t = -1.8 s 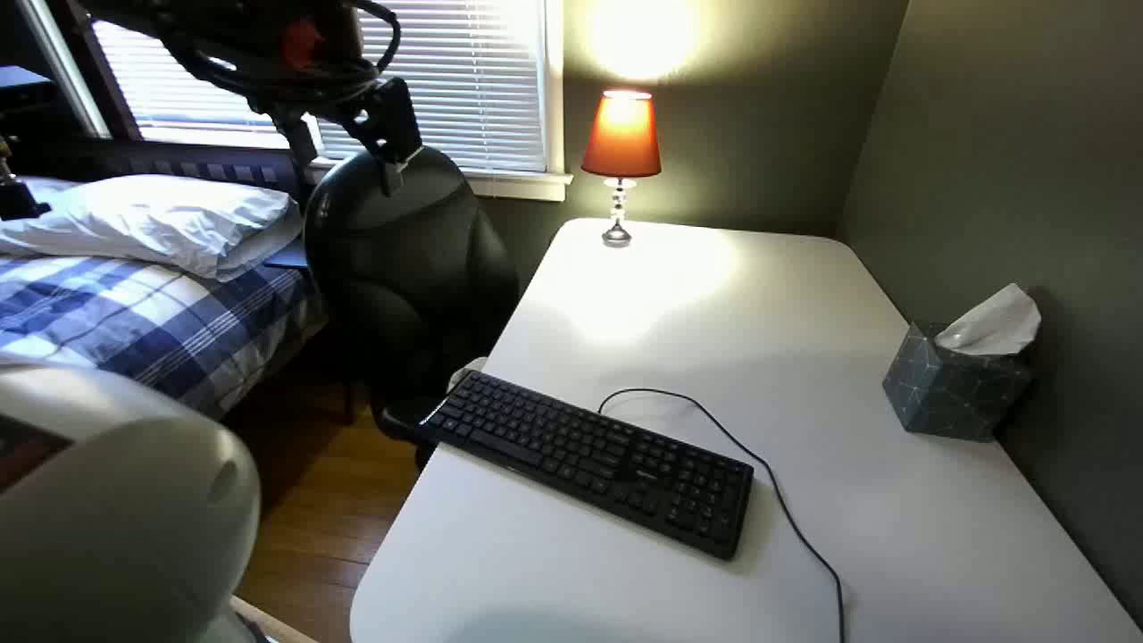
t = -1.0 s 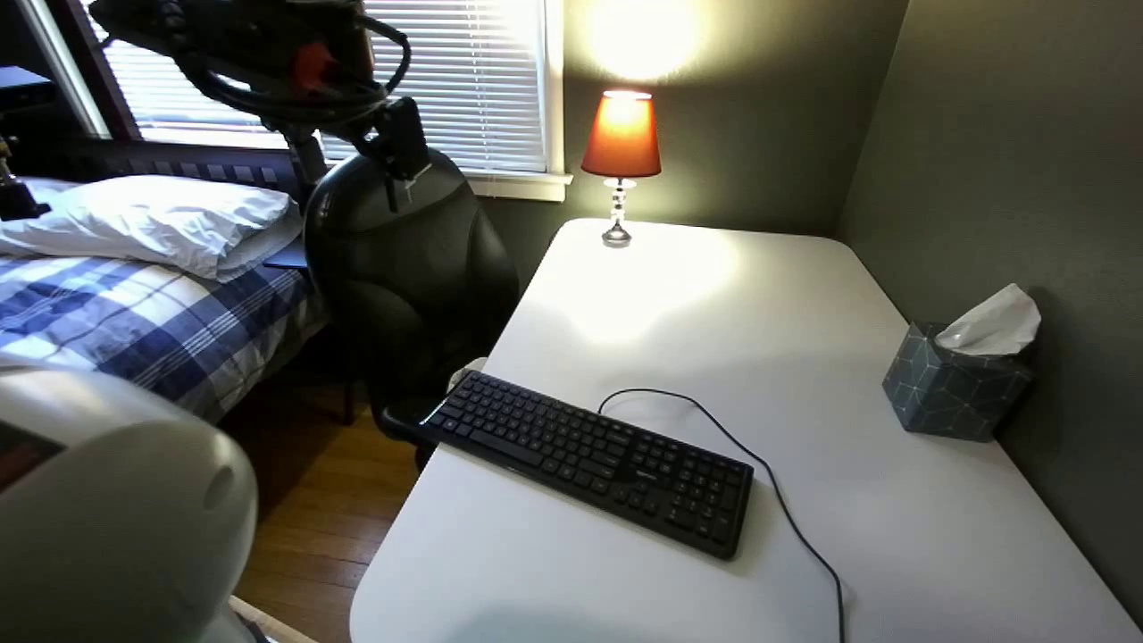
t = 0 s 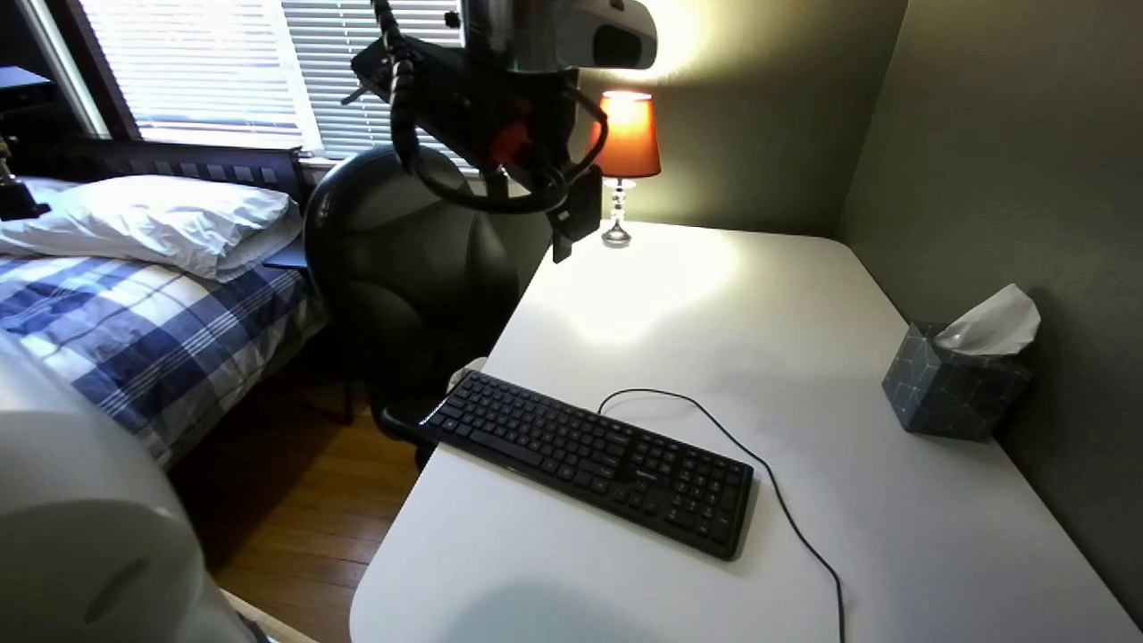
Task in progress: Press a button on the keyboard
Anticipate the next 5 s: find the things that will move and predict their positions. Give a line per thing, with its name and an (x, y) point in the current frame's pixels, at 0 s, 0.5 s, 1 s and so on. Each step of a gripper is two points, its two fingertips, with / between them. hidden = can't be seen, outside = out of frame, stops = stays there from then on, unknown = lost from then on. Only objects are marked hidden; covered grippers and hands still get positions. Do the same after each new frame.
gripper: (562, 259)/(503, 216) (613, 309)/(560, 258) (613, 304)/(559, 254) (628, 307)/(576, 258) (659, 330)/(605, 287) (676, 360)/(621, 318) (688, 384)/(633, 343) (710, 407)/(653, 367) (719, 435)/(663, 394) (715, 456)/(676, 426) (705, 459)/(699, 455)

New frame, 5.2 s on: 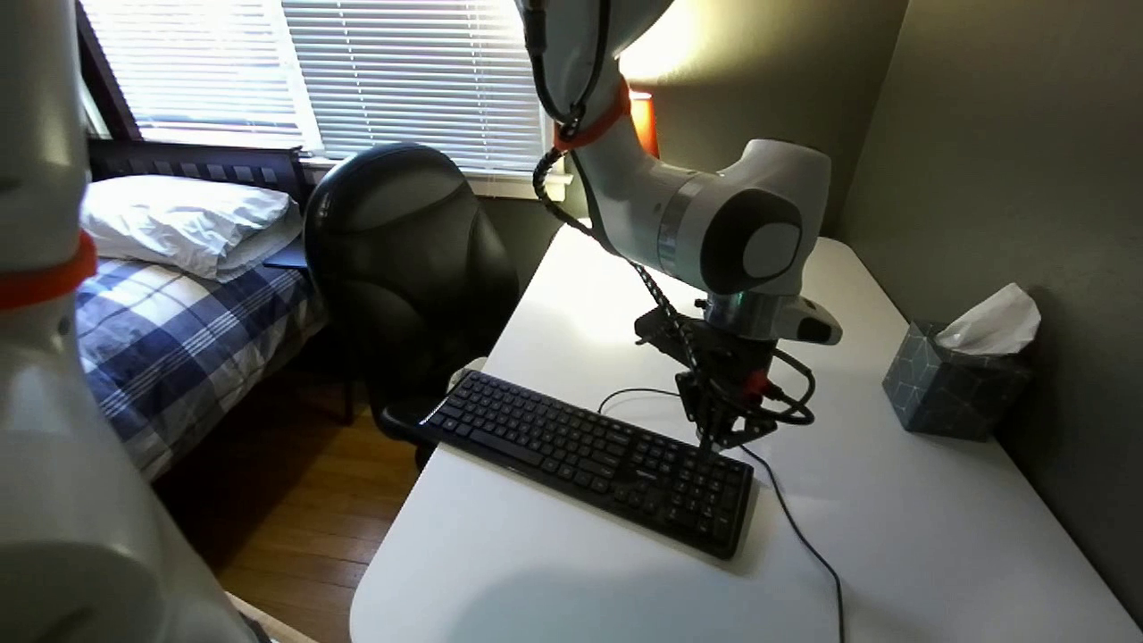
gripper: (707, 463)/(706, 462) (718, 483)/(718, 482) (718, 493)/(717, 492) (716, 495)/(716, 495) stops

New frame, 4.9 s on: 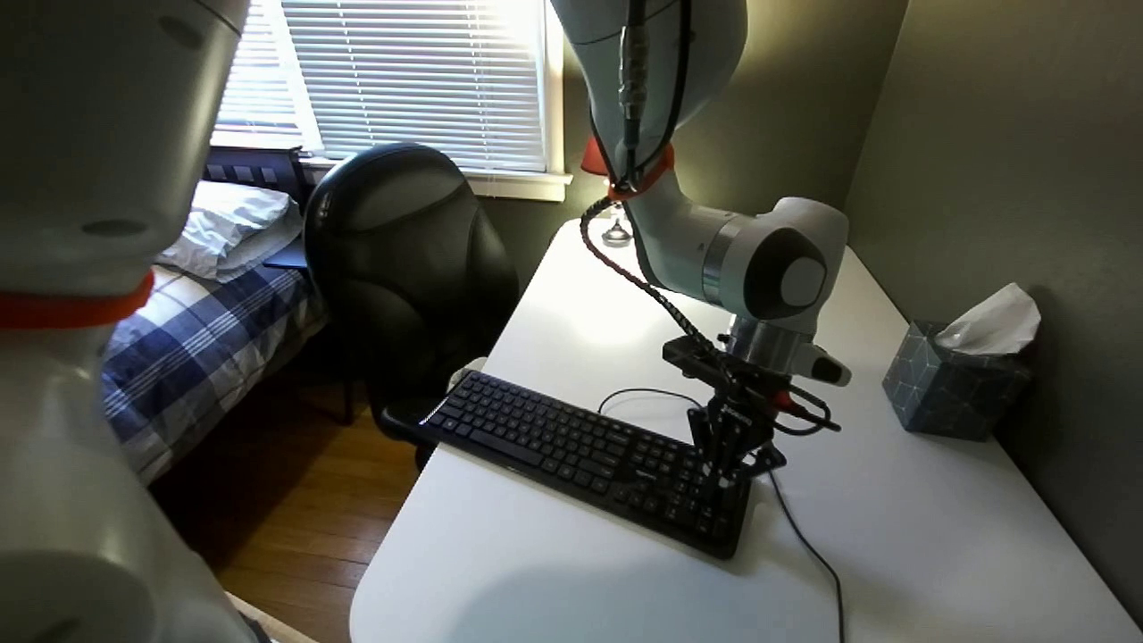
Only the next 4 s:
gripper: (713, 501)/(712, 500) (716, 498)/(716, 498) (726, 486)/(718, 481) (747, 471)/(705, 441) (762, 443)/(701, 401) (766, 415)/(701, 376) (766, 405)/(700, 367) stops

